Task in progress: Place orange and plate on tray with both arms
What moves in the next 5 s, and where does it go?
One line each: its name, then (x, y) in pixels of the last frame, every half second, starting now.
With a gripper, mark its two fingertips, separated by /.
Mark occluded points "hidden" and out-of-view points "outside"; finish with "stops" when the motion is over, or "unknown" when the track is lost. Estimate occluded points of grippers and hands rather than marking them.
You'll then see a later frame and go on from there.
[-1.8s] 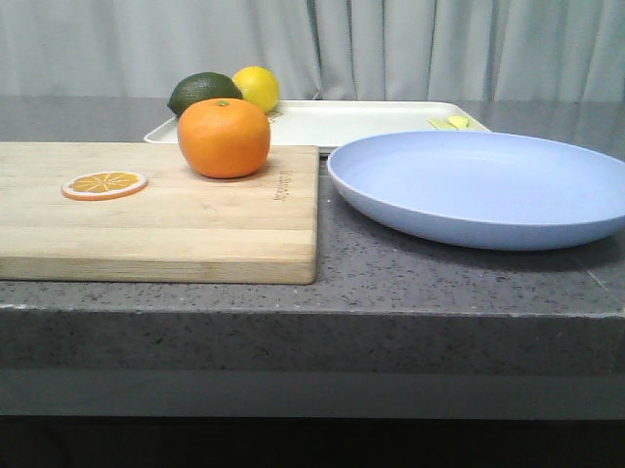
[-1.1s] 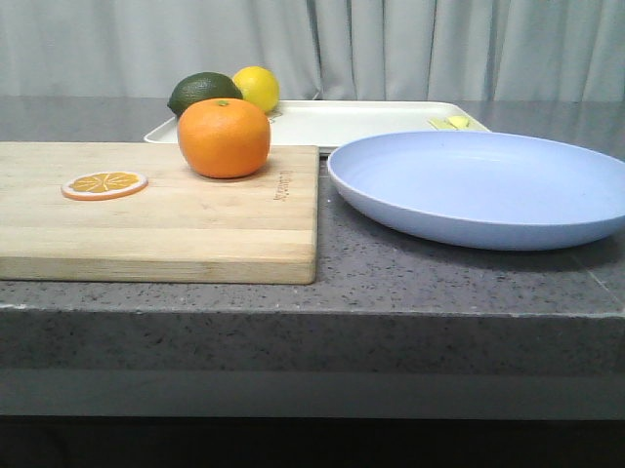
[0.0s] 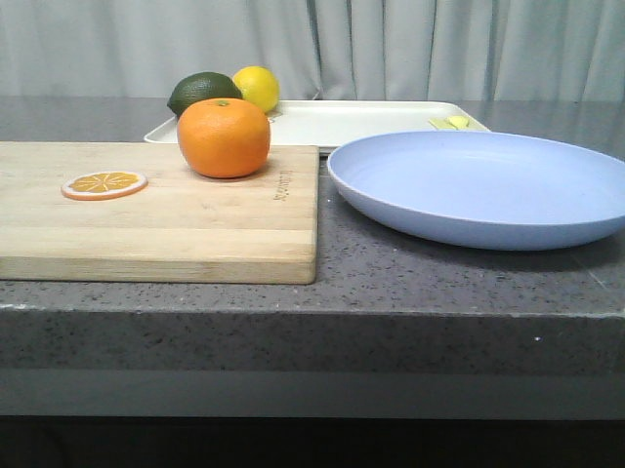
whole orange: (224, 137) (224, 137) (224, 137) (224, 137) (224, 137) (224, 137) (223, 134) (350, 63) (456, 124) (476, 145) (476, 156)
left black gripper: outside outside outside (84, 49)/(193, 57) (130, 81)/(236, 94) (187, 125)/(287, 145) (187, 137)/(281, 159) (308, 69)/(417, 89) (413, 127)/(520, 151) outside outside

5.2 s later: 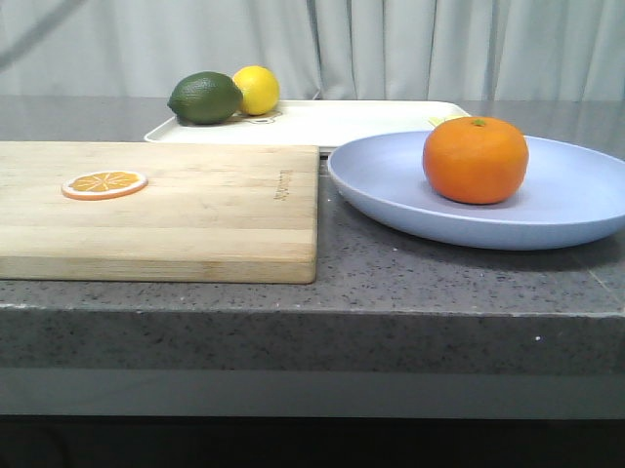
whole orange: (476, 160) (476, 160) (476, 160) (476, 160) (476, 160) (474, 160) (464, 159) (449, 151) (432, 115) (382, 77) (339, 77)
light blue plate: (482, 189) (482, 189) (482, 189) (482, 189) (482, 189) (481, 189) (475, 187) (464, 177) (446, 140) (392, 96) (345, 93)
right black gripper: outside outside outside outside outside (579, 175)/(622, 212) (590, 200)/(614, 223) (598, 190)/(615, 209) (573, 143)/(588, 162) (493, 99)/(503, 116) (428, 97)/(432, 116)

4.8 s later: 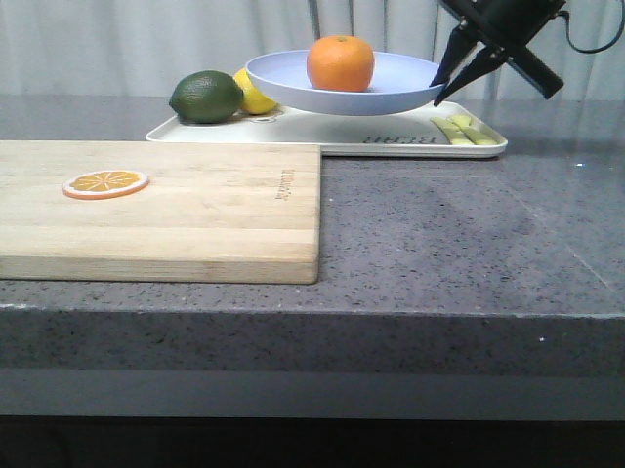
whole orange: (340, 65) (338, 96) (336, 100) (334, 104) stops
light blue plate: (346, 82) (344, 111) (343, 114) stops
right black gripper: (431, 87)/(435, 105) (423, 114)/(427, 133) (415, 113)/(430, 133) (408, 111)/(434, 133) (476, 19)/(502, 26) outside outside outside outside outside outside

